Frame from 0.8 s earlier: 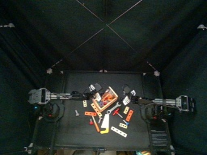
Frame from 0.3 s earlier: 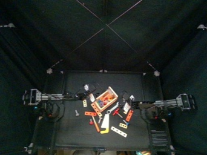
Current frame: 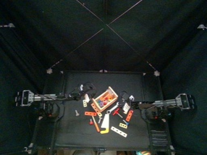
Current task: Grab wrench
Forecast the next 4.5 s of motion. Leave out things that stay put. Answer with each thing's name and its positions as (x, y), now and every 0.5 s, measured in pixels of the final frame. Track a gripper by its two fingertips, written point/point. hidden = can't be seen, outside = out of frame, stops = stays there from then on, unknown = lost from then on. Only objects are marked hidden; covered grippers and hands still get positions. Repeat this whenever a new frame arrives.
left gripper: (90, 102)/(88, 98) (84, 105)/(83, 102) (80, 108)/(80, 105) (78, 110)/(78, 108) stops
right gripper: (123, 110)/(125, 105) (121, 111)/(123, 105) (119, 113)/(120, 105) (116, 114)/(118, 106) (115, 114)/(116, 106) (115, 113)/(116, 106) (114, 113)/(115, 106) (115, 112)/(115, 107) (115, 110)/(115, 108) (115, 109)/(115, 107)

